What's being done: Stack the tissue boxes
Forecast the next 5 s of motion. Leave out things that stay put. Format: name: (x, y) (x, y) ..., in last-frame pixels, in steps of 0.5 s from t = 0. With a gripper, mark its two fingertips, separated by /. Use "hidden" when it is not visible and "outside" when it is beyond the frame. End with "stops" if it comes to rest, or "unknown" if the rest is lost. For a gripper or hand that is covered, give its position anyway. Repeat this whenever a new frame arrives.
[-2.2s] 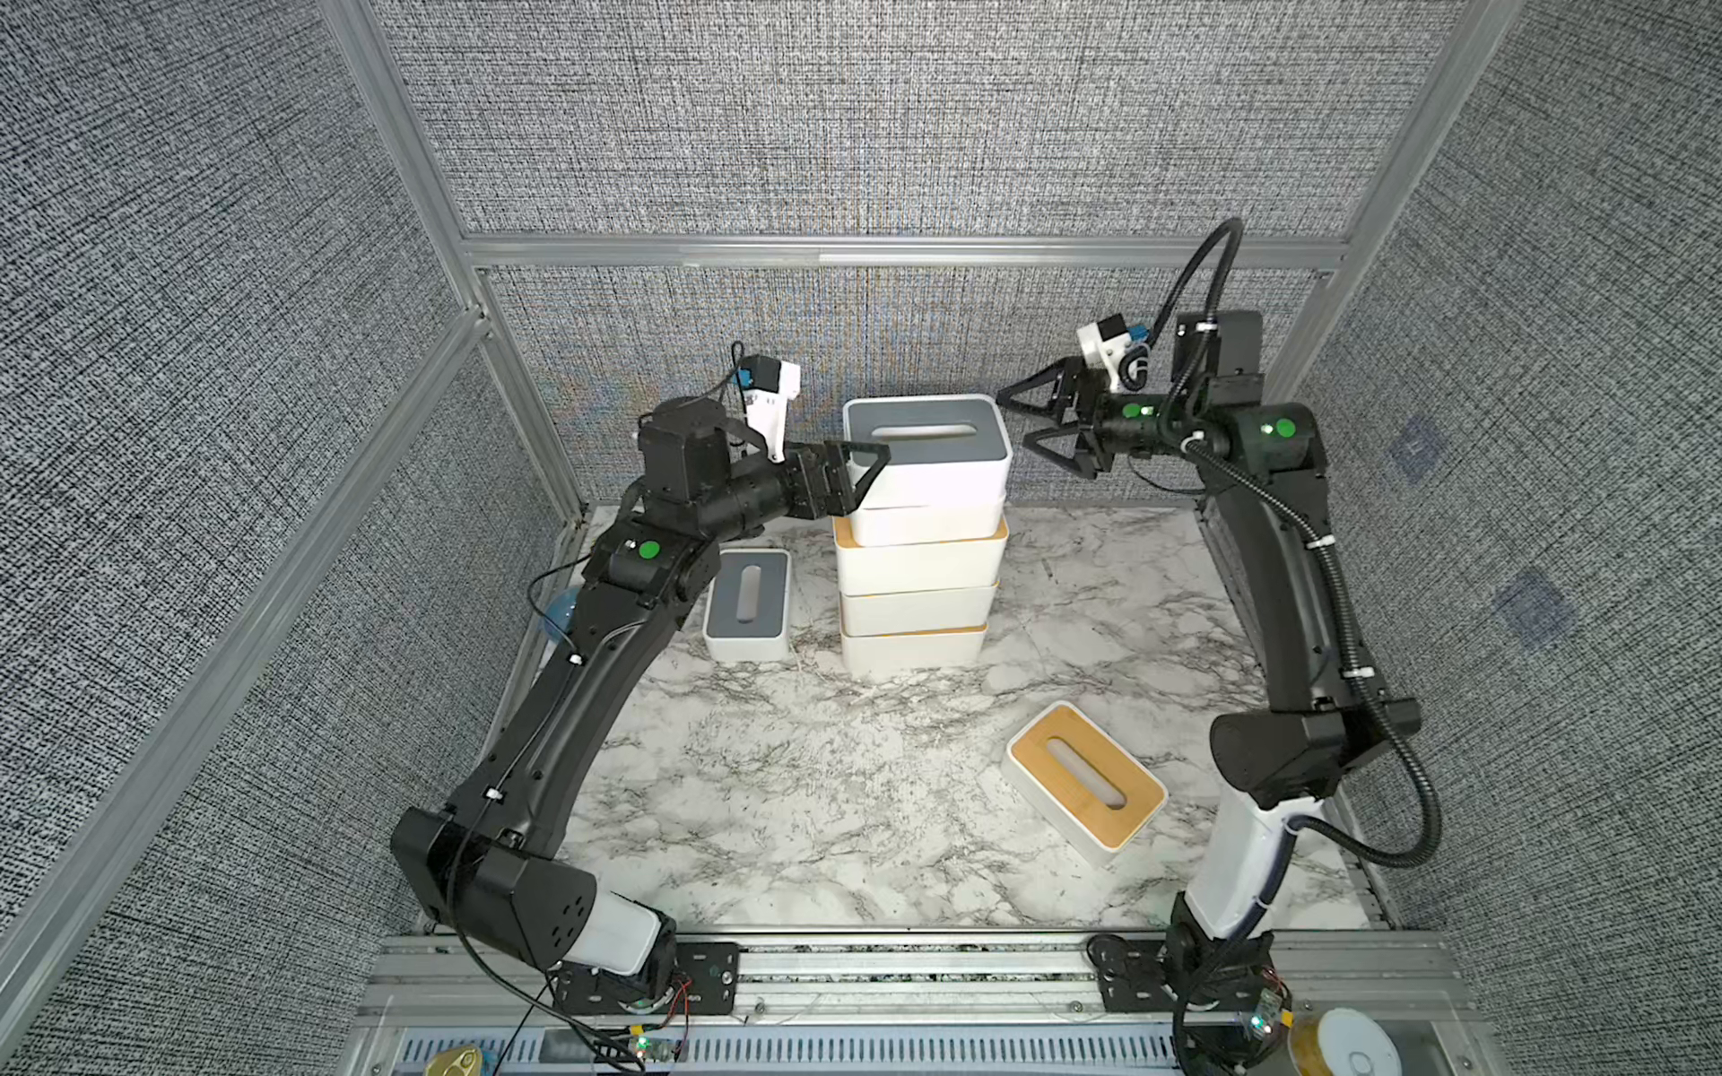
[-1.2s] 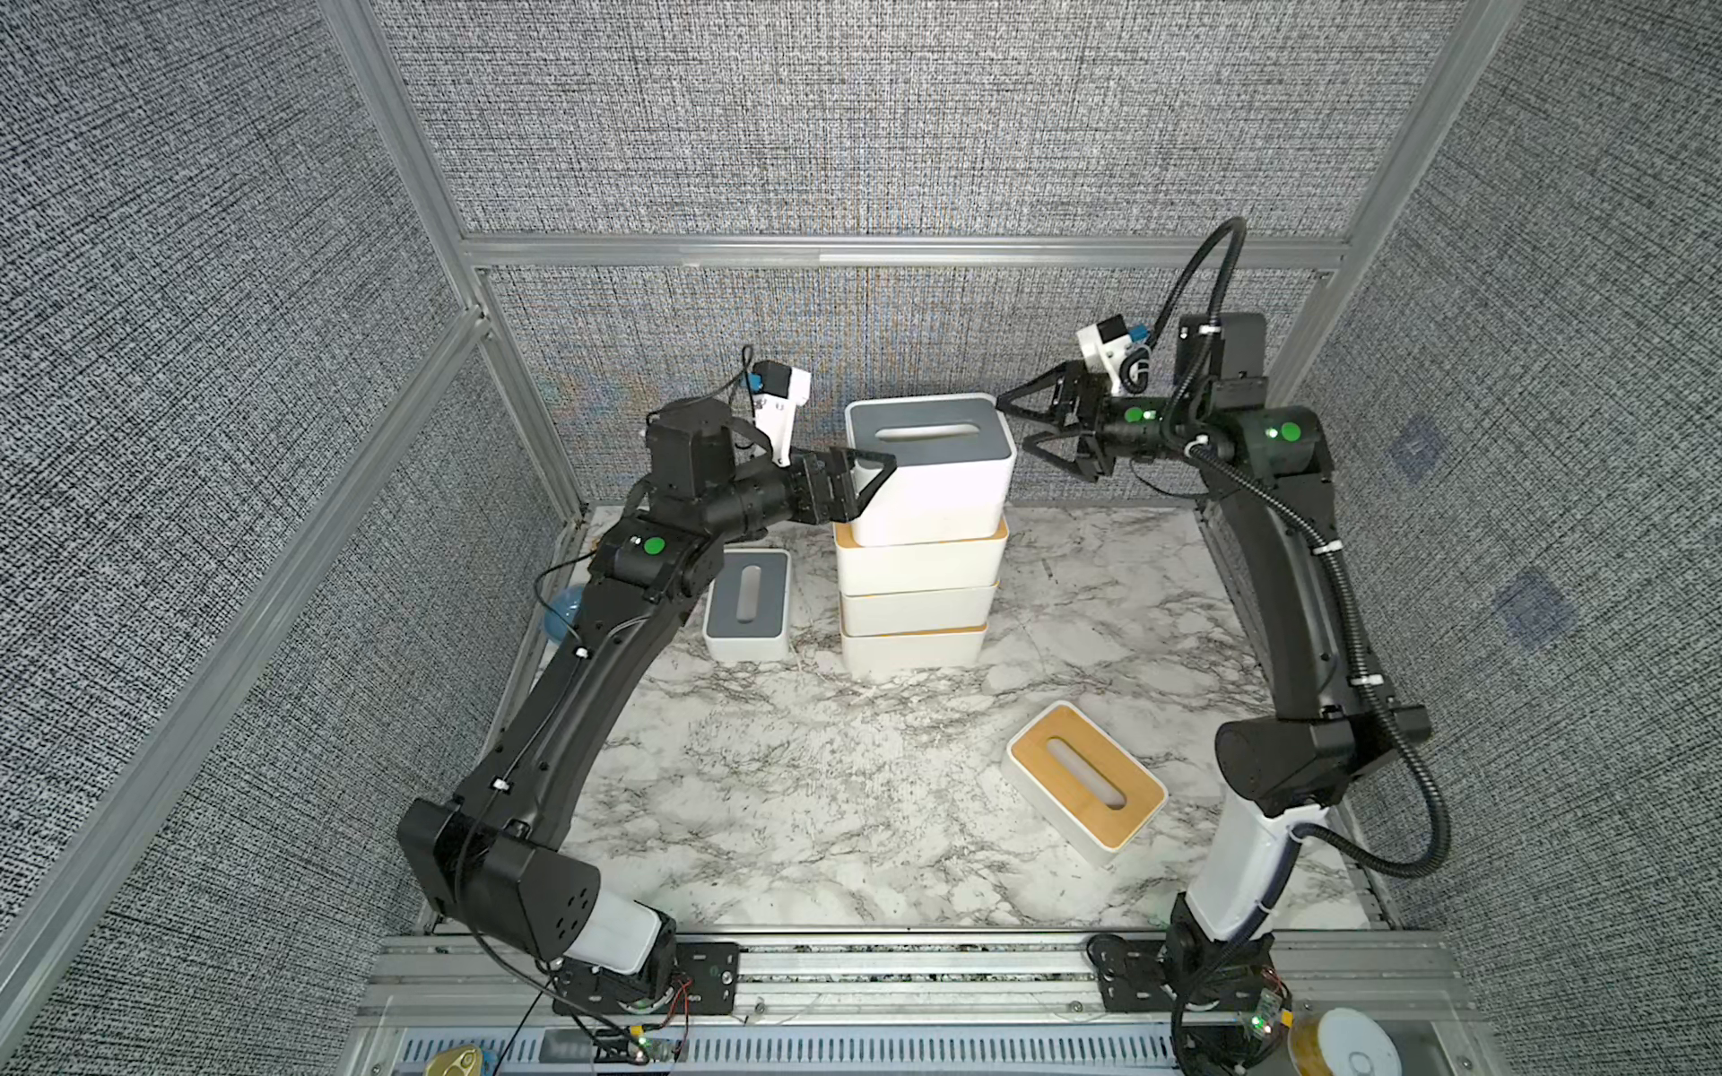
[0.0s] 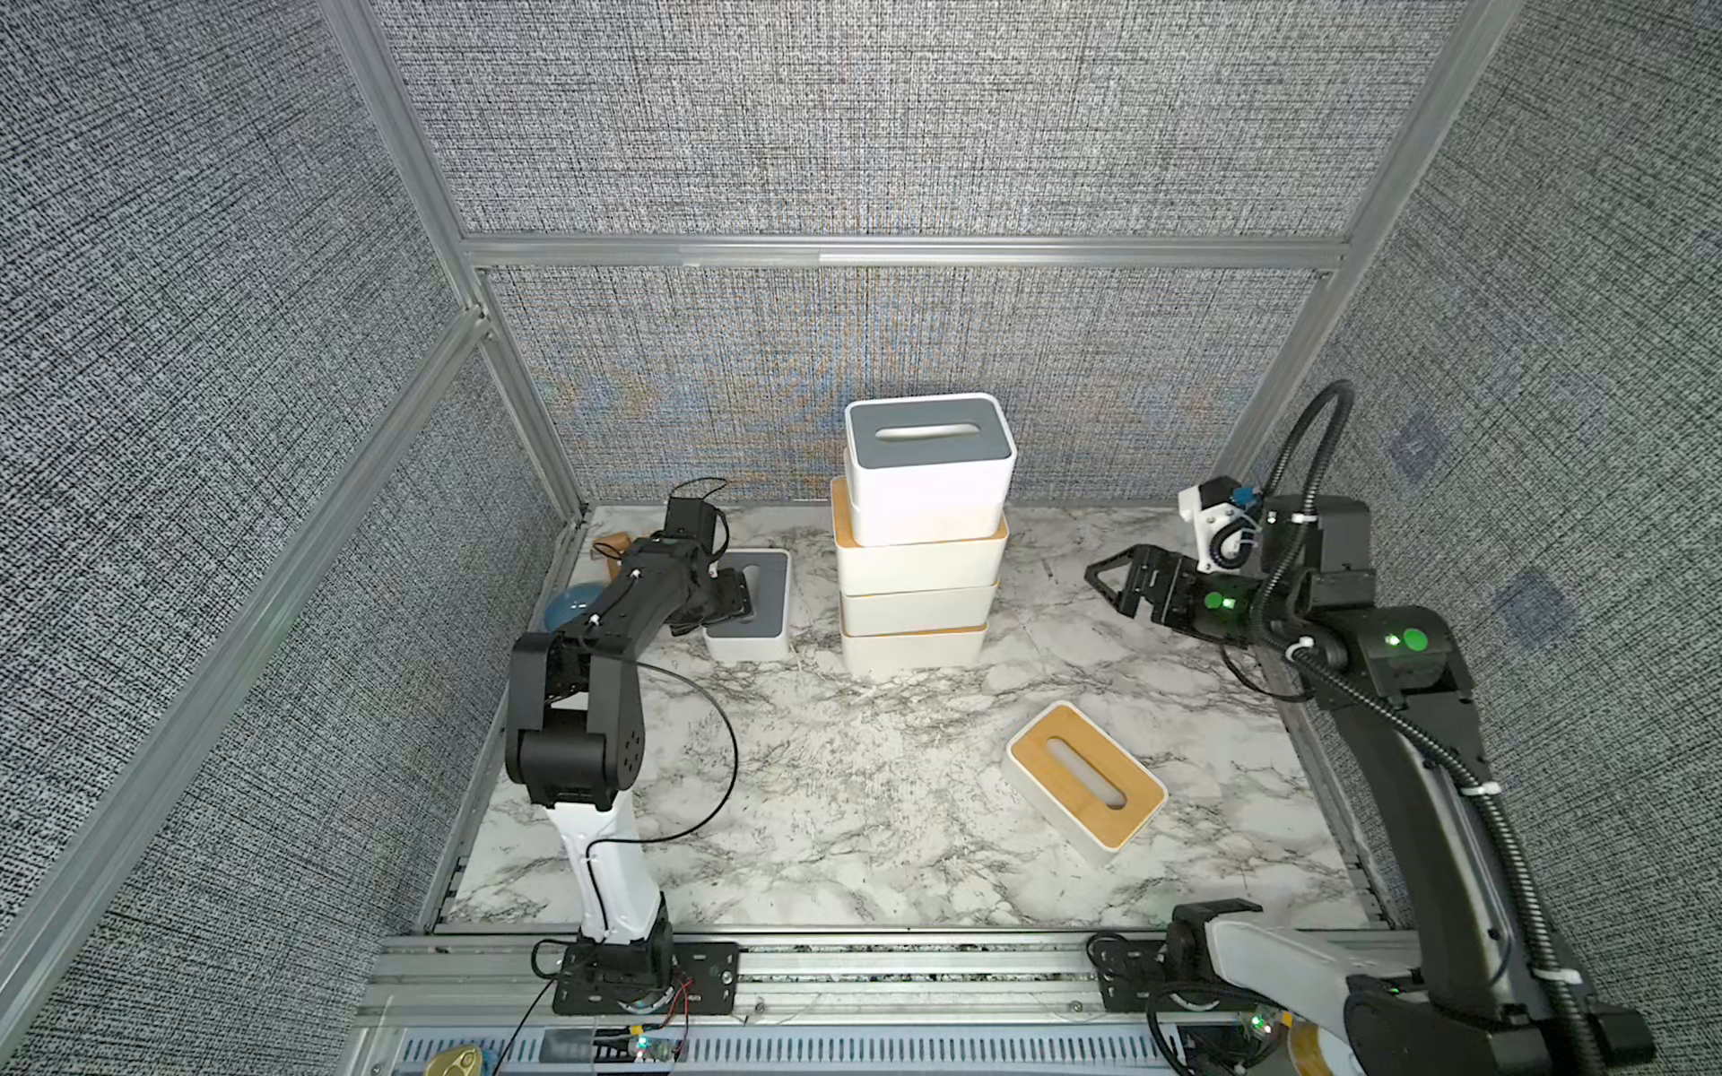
white tissue box with grey lid: (748, 605) (748, 605) (747, 616) (745, 629) (764, 636) (834, 645) (930, 661) (962, 668) (968, 670) (970, 670) (981, 598)
robot's left gripper: (698, 621)/(743, 609) (700, 622)/(740, 612) (706, 623)/(736, 615) (703, 655)/(735, 646) (710, 663)/(743, 658) (779, 646)/(806, 663) (870, 643)/(889, 673) (908, 643)/(923, 676) (911, 643)/(925, 677) (910, 643)/(925, 676) (886, 606)/(926, 667)
robot's right gripper: (1088, 573)/(1146, 593) (1076, 588)/(1131, 608) (1074, 592)/(1128, 612) (1070, 587)/(1121, 607) (1069, 564)/(1115, 587) (1073, 561)/(1118, 585) (1052, 586)/(1088, 605) (997, 632)/(1034, 644) (1001, 638)/(1028, 648) stops

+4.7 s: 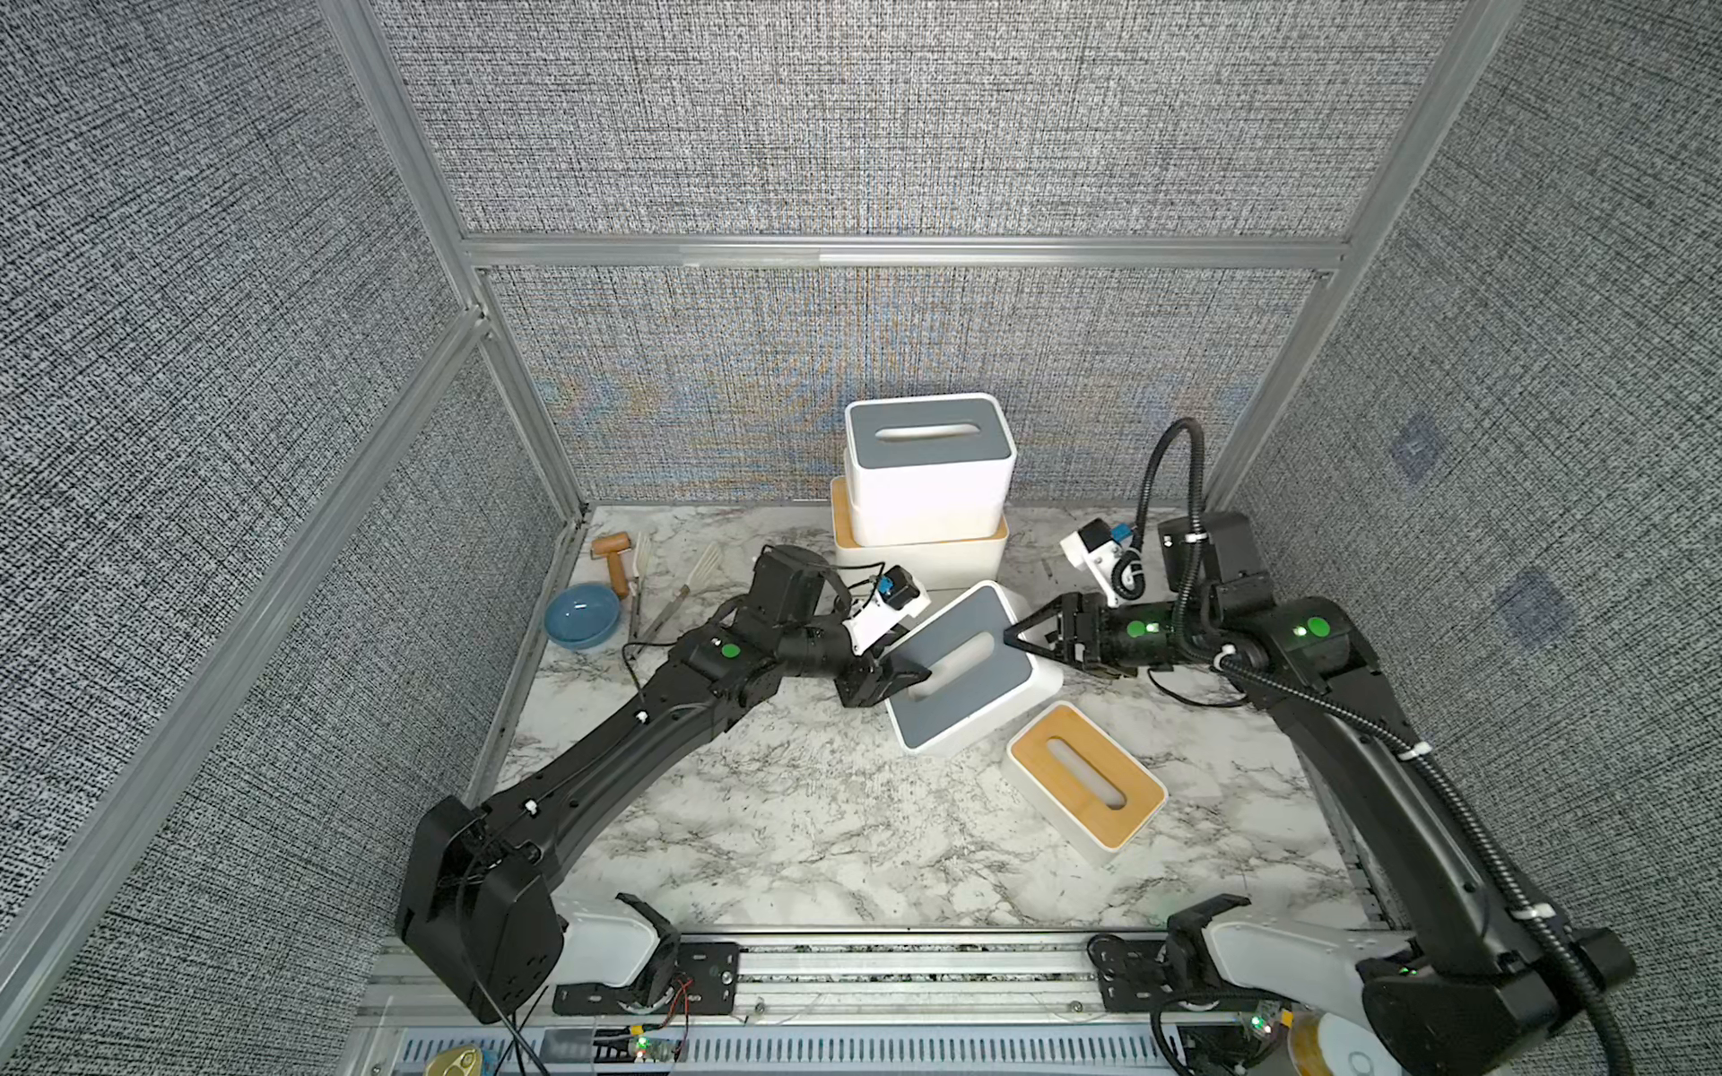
white tissue box with grey lid: (971, 670) (988, 550) (1004, 430) (1004, 350) (975, 372) (956, 388) (951, 395) stops
robot's left gripper: (908, 636)/(926, 673) (875, 576)/(922, 640) (797, 530)/(868, 588) (797, 543)/(868, 595) (803, 549)/(872, 599) (806, 554)/(874, 605) (808, 555)/(876, 606) (811, 554)/(877, 604) (812, 548)/(879, 599) (815, 526)/(884, 576) (806, 465)/(882, 502)
robot's right gripper: (1007, 637)/(1033, 646) (1021, 620)/(1047, 628) (1096, 427)/(1100, 451) (1092, 323)/(1082, 365) (1057, 340)/(1048, 383) (1029, 361)/(1022, 403) (1020, 371)/(1014, 413) (1015, 372)/(1009, 418) (1014, 360)/(1010, 422) (1014, 367)/(1017, 429) (1043, 366)/(1055, 424)

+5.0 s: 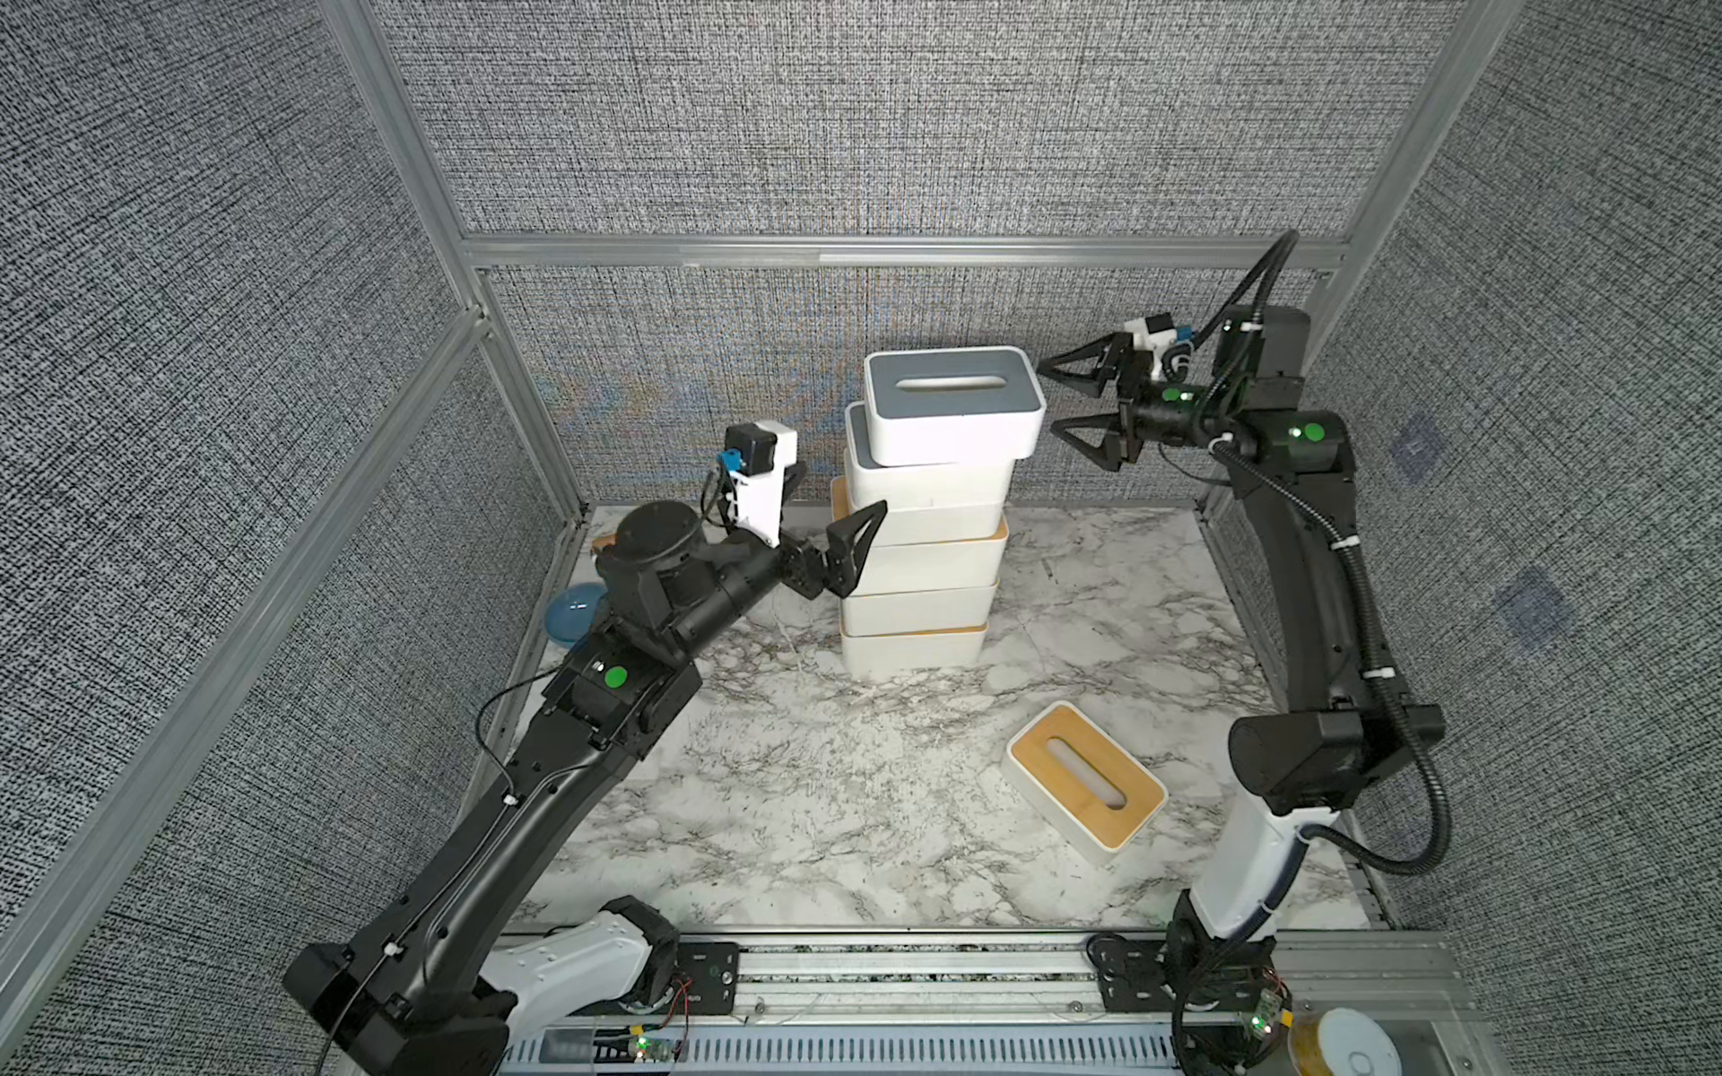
robot's left gripper: (806, 465)/(882, 503) (821, 386)/(884, 385) (849, 387)/(906, 380) (855, 411)/(908, 403) (849, 414)/(903, 406) (852, 416)/(905, 409) (846, 410)/(901, 403) (839, 404)/(896, 399) (796, 467)/(858, 476) (766, 584)/(827, 611) (775, 603)/(833, 629)
robot's right gripper: (1043, 366)/(1055, 424) (1055, 348)/(1076, 398) (1021, 345)/(1041, 391) (1009, 347)/(1027, 393) (999, 349)/(1019, 394) (1003, 348)/(1022, 394) (1005, 348)/(1024, 394) (1008, 350)/(1026, 397) (1092, 390)/(1121, 434) (1126, 632)/(1194, 663) (1099, 726)/(1158, 770)

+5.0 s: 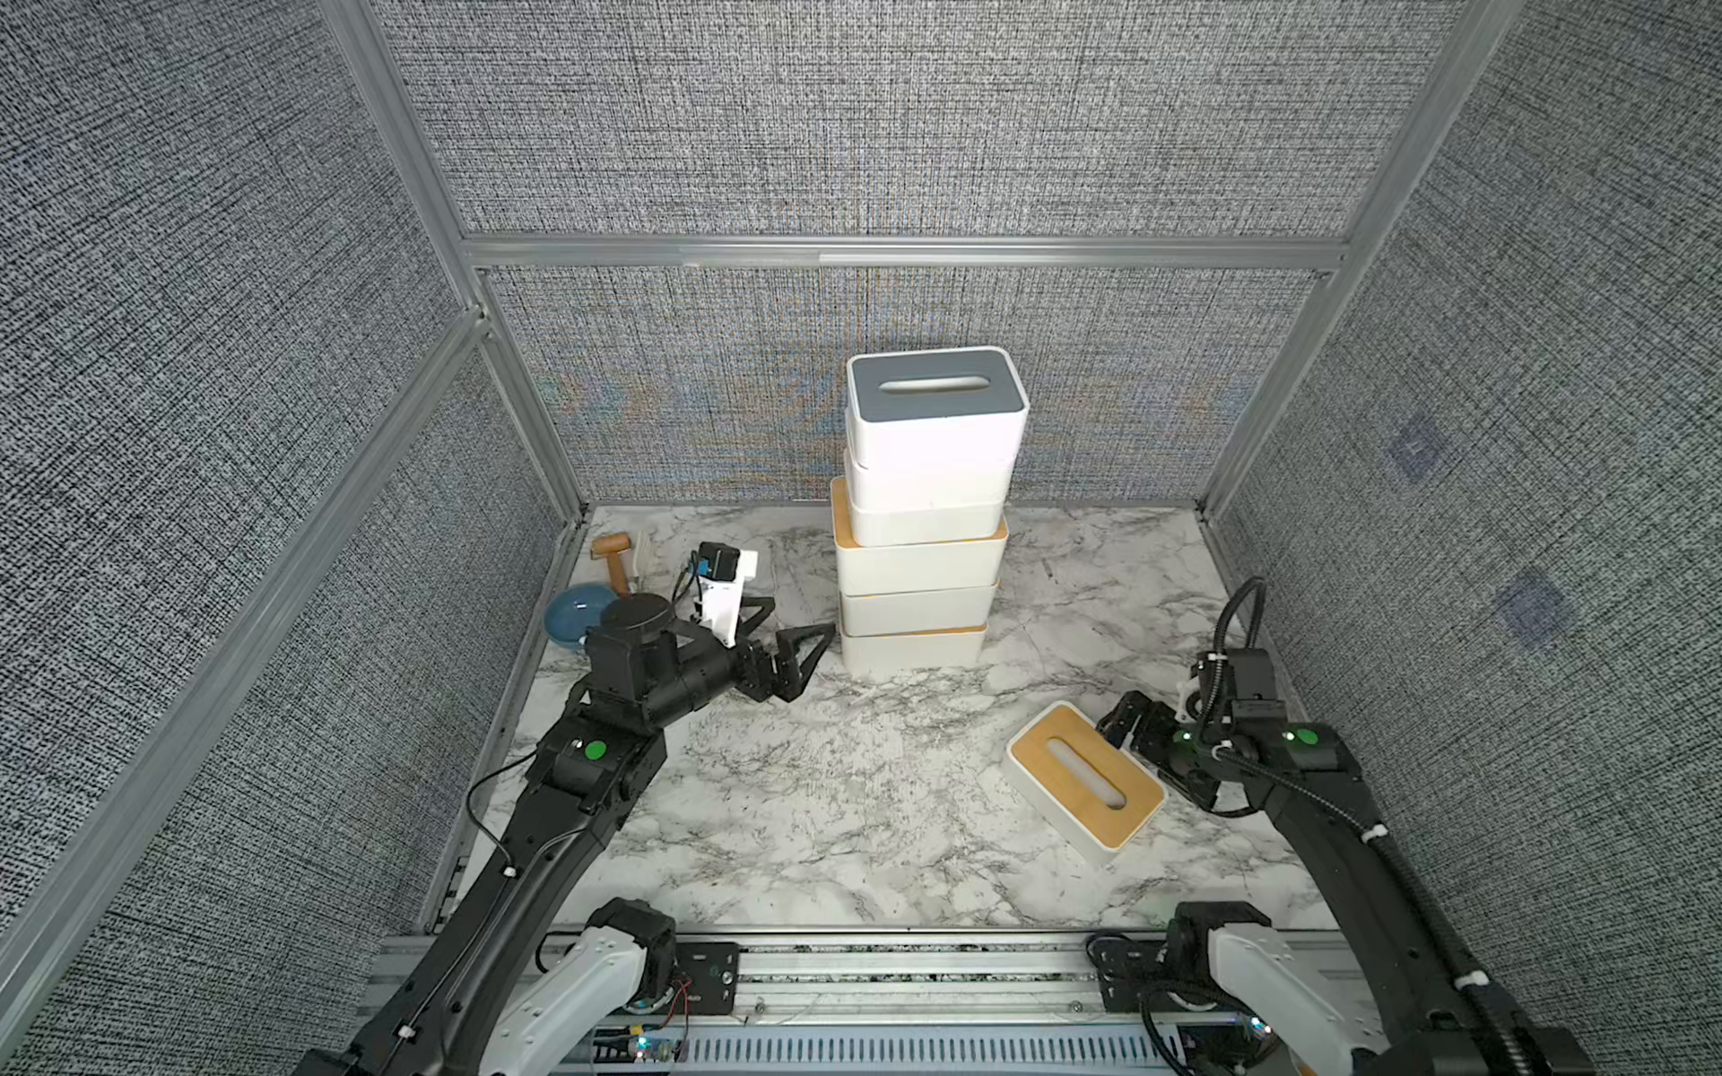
white tissue box with wooden lid: (1084, 780) (1073, 785) (1041, 796) (1041, 799) (1012, 779) (984, 759) (956, 740) (944, 735) stops
robot's left gripper: (775, 603)/(833, 629) (778, 612)/(834, 638) (784, 610)/(839, 635) (777, 631)/(832, 639) (766, 636)/(823, 640) (802, 671)/(850, 679) (836, 697)/(872, 701) (849, 700)/(881, 702) (865, 700)/(888, 701) stops
robot's right gripper: (1099, 726)/(1158, 770) (1084, 732)/(1135, 777) (1037, 766)/(1092, 799) (1045, 809)/(1093, 825) (1041, 816)/(1080, 824) (1009, 784)/(1041, 779) (975, 755)/(1000, 734) (962, 745)/(983, 717) stops

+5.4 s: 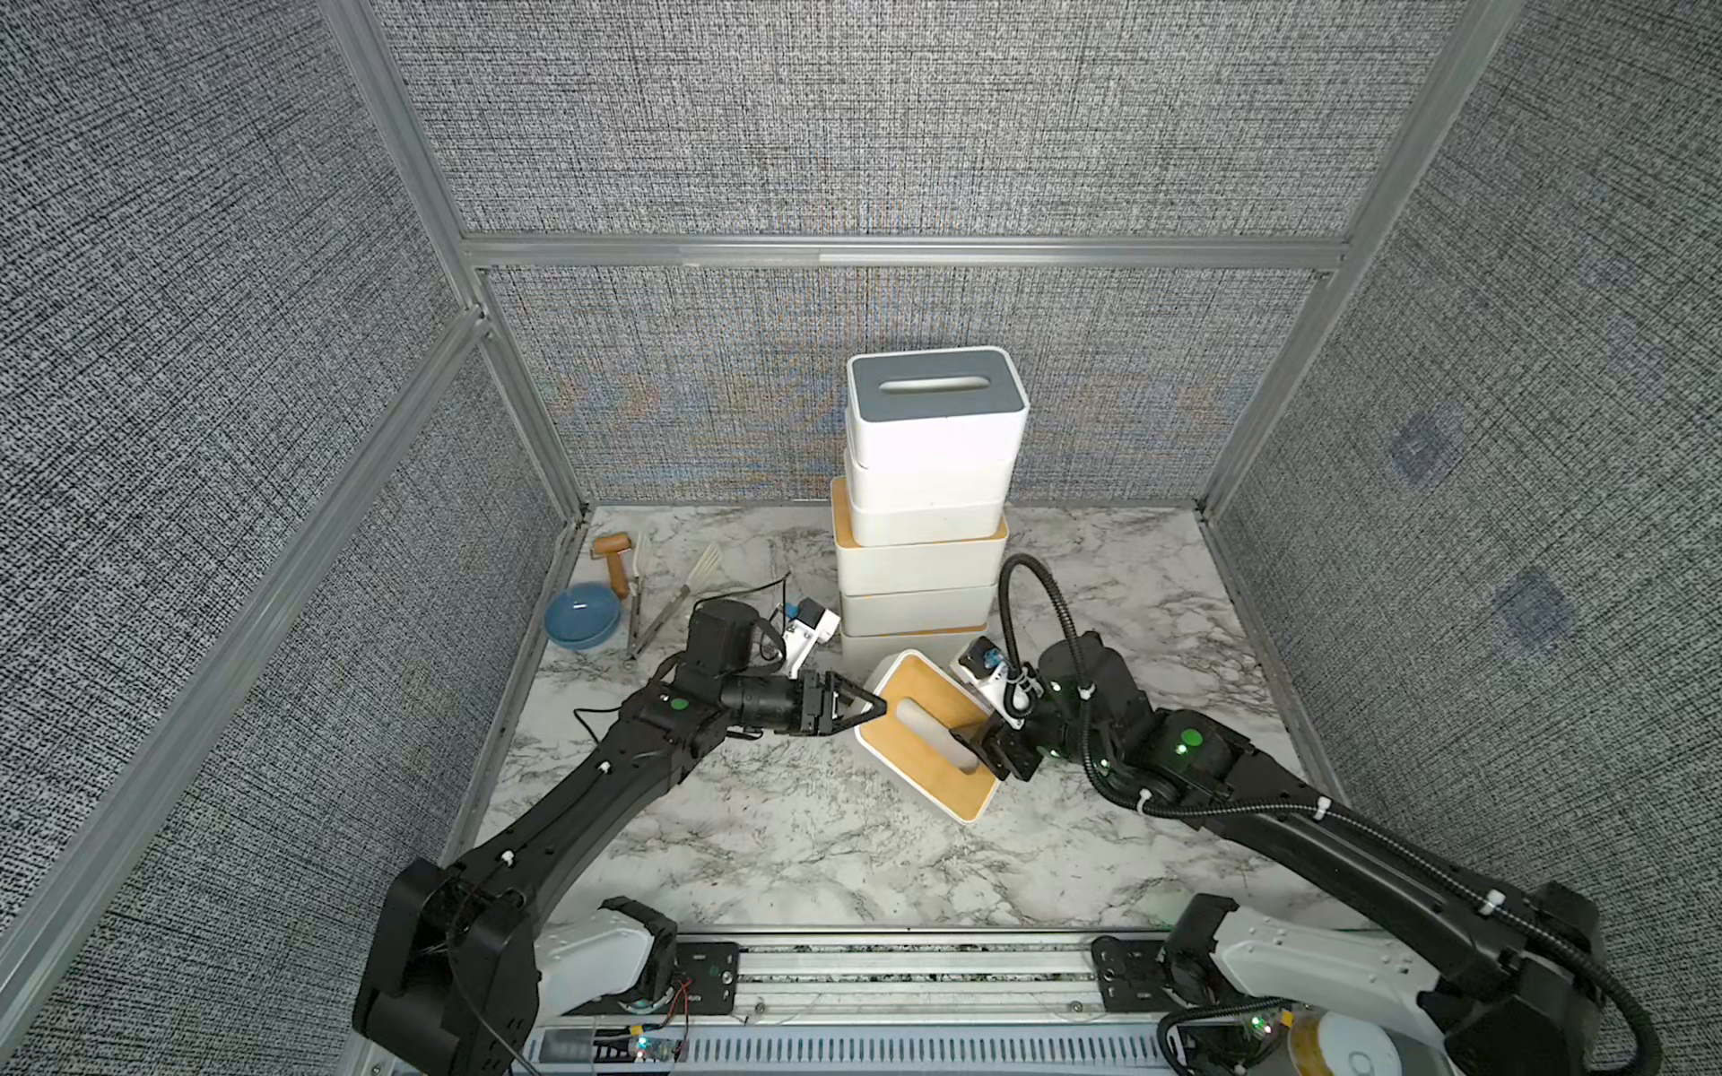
white tissue box with wooden lid: (936, 734) (940, 643) (944, 551) (955, 352) (926, 315) (942, 331) (939, 342) stops
robot's left gripper: (864, 711)/(885, 709) (850, 687)/(869, 693) (847, 566)/(863, 568) (848, 360)/(862, 340) (839, 343)/(855, 305) (853, 358)/(862, 312) (854, 369)/(863, 322) stops
robot's right gripper: (952, 732)/(984, 687) (1003, 632)/(1072, 581) (1131, 475)/(1234, 477) (1155, 460)/(1256, 473) (1123, 484)/(1220, 487) (1112, 494)/(1209, 494) (1112, 498)/(1208, 497) (1109, 501)/(1204, 500) stops

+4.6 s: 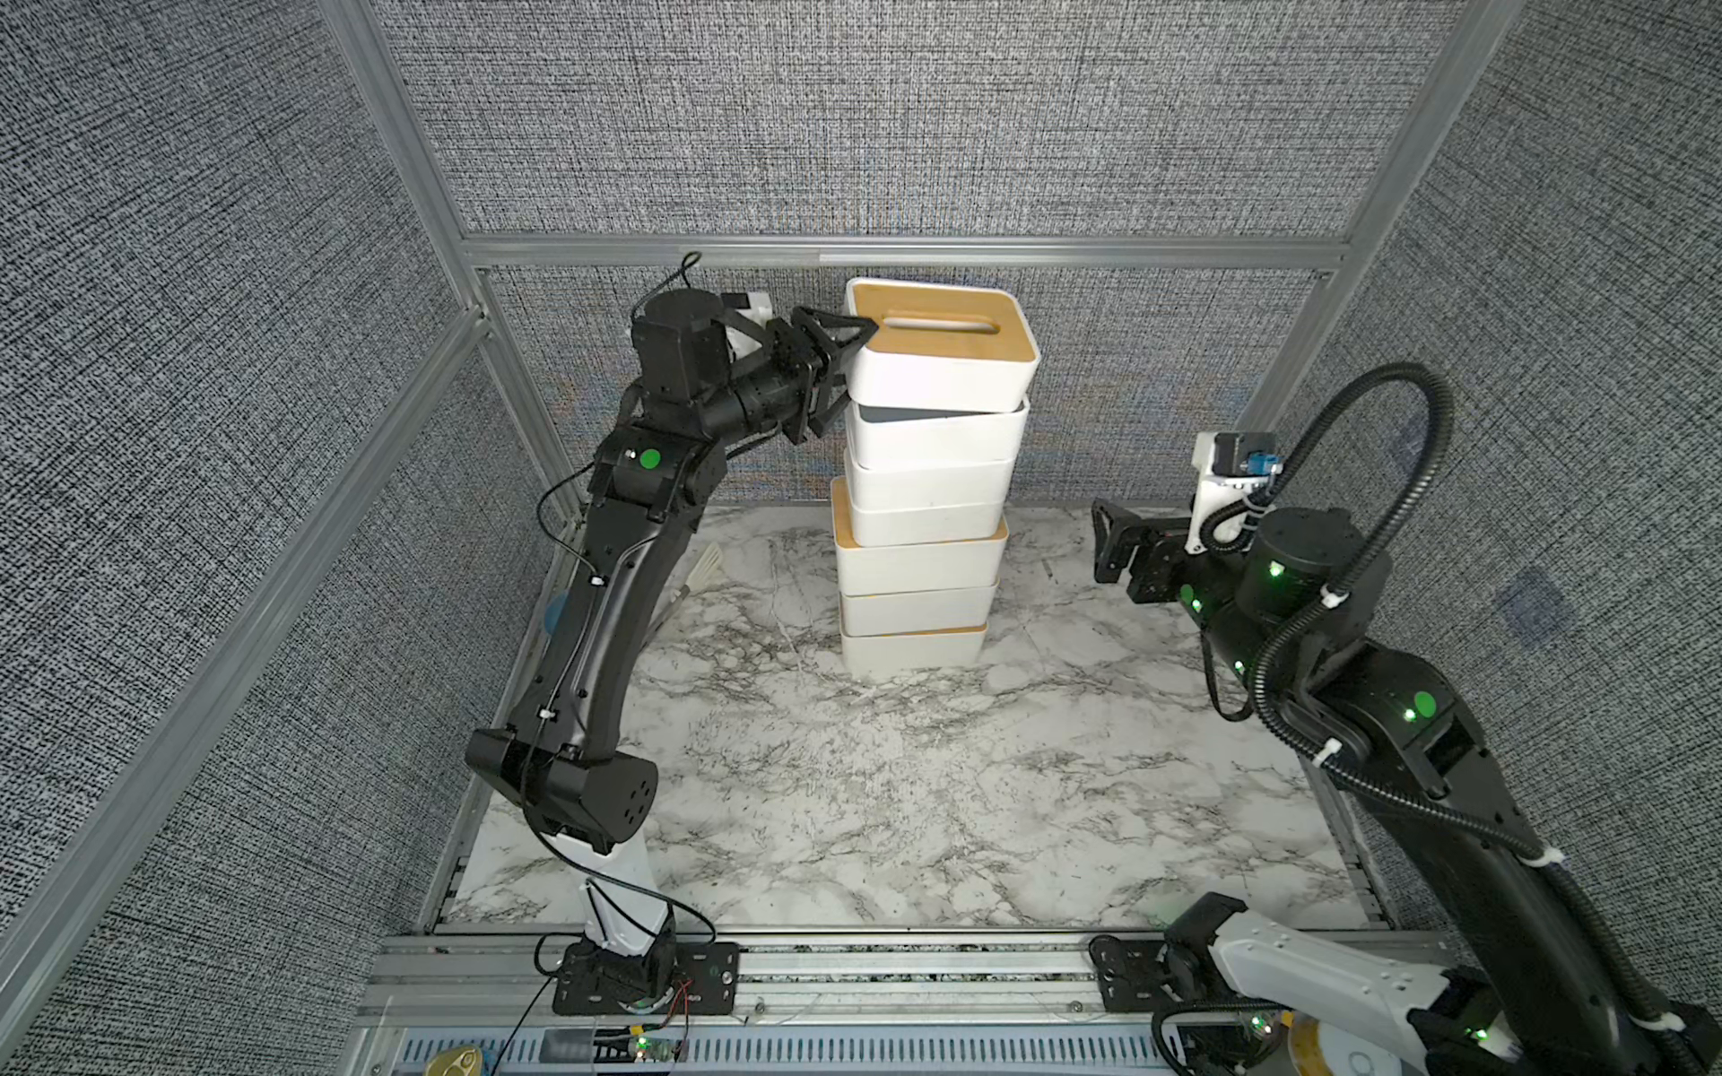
robot's left gripper: (861, 374)/(873, 324) (856, 388)/(878, 315) (842, 389)/(870, 318) (832, 389)/(862, 320) (802, 372)/(832, 304) (815, 350)/(843, 286) (826, 346)/(852, 284) (839, 346)/(863, 284) (845, 346)/(869, 284) (845, 348)/(870, 287) (813, 344)/(839, 286)
robot's right gripper: (1097, 502)/(1191, 499) (1097, 499)/(1192, 496) (1095, 498)/(1189, 494) (1092, 487)/(1187, 484) (1091, 448)/(1177, 448) (1078, 370)/(1128, 387) (1040, 348)/(1080, 369) (1025, 343)/(1060, 366) (1015, 342)/(1049, 364) (1011, 341)/(1045, 363) (1043, 324)/(1080, 347)

